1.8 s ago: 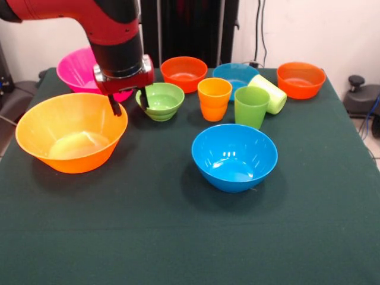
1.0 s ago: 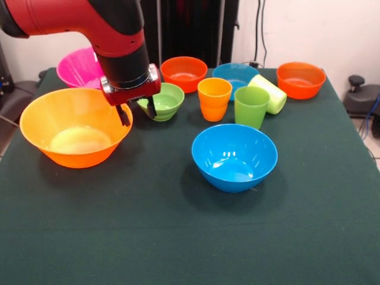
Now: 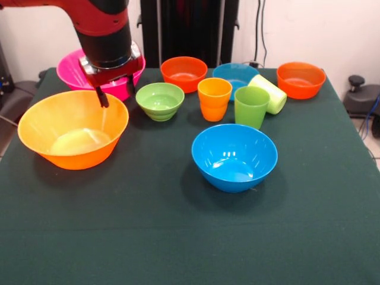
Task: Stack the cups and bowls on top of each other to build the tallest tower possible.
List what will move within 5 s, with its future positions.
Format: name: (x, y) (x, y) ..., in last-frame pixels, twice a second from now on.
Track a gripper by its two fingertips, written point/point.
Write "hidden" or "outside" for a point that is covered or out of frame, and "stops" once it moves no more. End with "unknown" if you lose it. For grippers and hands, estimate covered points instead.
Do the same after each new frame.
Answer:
large orange bowl: (73, 129) (73, 129) (79, 125) (85, 121) (72, 130) (68, 132) (66, 133) (63, 135) (64, 140) (70, 139) (71, 138)
gripper: (132, 97)/(113, 105) (124, 99)/(105, 106) (124, 137)/(104, 144) (128, 146)/(107, 153) (135, 138)/(115, 146) (132, 126)/(112, 134) (125, 125)/(105, 131) (124, 123)/(105, 129) (132, 113)/(114, 120) (135, 107)/(118, 114) (133, 106)/(116, 113)

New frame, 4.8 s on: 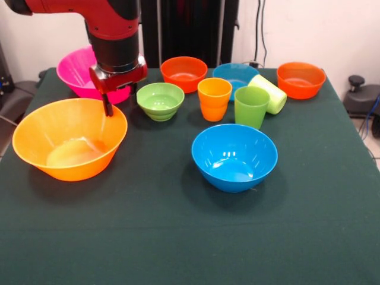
large orange bowl: (70, 138) (72, 136) (74, 135) (73, 135) (75, 132) (86, 121) (113, 105) (161, 86) (206, 78) (215, 82) (210, 84)
gripper: (134, 107)/(117, 114) (131, 106)/(114, 112) (126, 107)/(118, 110) (123, 111)/(122, 111) (121, 108)/(120, 108) (124, 84)/(124, 84) (147, 65)/(147, 65) (189, 47)/(189, 47) (247, 31)/(247, 31) (254, 43)/(254, 43) (247, 49)/(247, 49)

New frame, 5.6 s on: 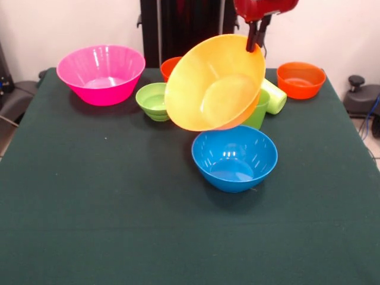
large orange bowl: (215, 83) (213, 96) (223, 131) (216, 128) (224, 118) (229, 114) (223, 112) (222, 111) (227, 113) stops
large blue bowl: (234, 157) (235, 151) (229, 147) (224, 145) (227, 140) (229, 136) (226, 134) stops
gripper: (257, 50)/(257, 50) (263, 73)/(263, 73) (264, 92)/(264, 92) (261, 99)/(261, 99) (263, 90)/(263, 90) (259, 85)/(259, 85) (253, 82)/(253, 82) (242, 74)/(238, 75) (236, 68)/(220, 69) (241, 54)/(225, 55) (256, 13)/(237, 14)

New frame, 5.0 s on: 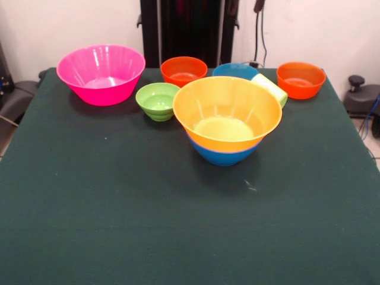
gripper: (257, 14)/(238, 16) (237, 28)/(217, 29) (222, 46)/(203, 48) (210, 38)/(190, 40) (201, 24)/(180, 26) (207, 31)/(187, 34) (209, 40)/(191, 44) (234, 47)/(219, 53) (254, 52)/(241, 59) (248, 56)/(234, 63) (244, 58)/(231, 64)

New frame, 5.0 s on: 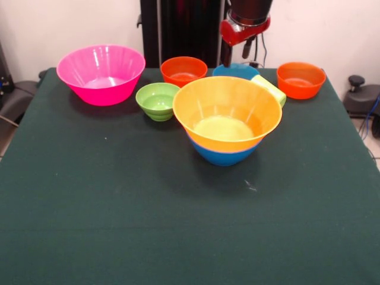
small translucent blue bowl: (236, 81) (236, 81) (236, 81) (236, 81) (236, 81) (236, 81) (236, 81) (228, 79) (218, 73) (216, 67) (215, 64)
small red-orange bowl: (184, 74) (184, 74) (184, 74) (184, 74) (184, 74) (184, 74) (184, 74) (182, 74) (172, 71) stops
pale yellow cup: (266, 94) (266, 94) (266, 94) (266, 94) (266, 94) (266, 94) (266, 94) (262, 93) (256, 89) stops
gripper: (244, 58)/(231, 64) (246, 59)/(233, 65) (246, 59)/(233, 65) (242, 59)/(228, 65) (232, 58)/(217, 63) (234, 58)/(219, 63) (263, 68)/(251, 73) (259, 78)/(247, 82) (240, 79)/(227, 82) (237, 79)/(225, 83) (235, 79)/(223, 82)

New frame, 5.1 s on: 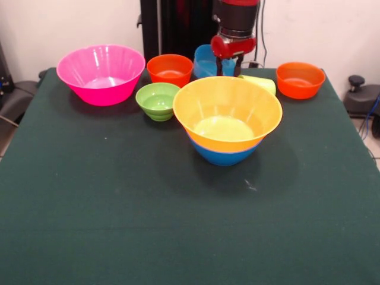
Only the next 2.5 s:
gripper: (235, 79)/(223, 83) (239, 63)/(226, 66) (247, 38)/(232, 41) (256, 42)/(242, 46) (255, 53)/(241, 56) (245, 57)/(230, 60)

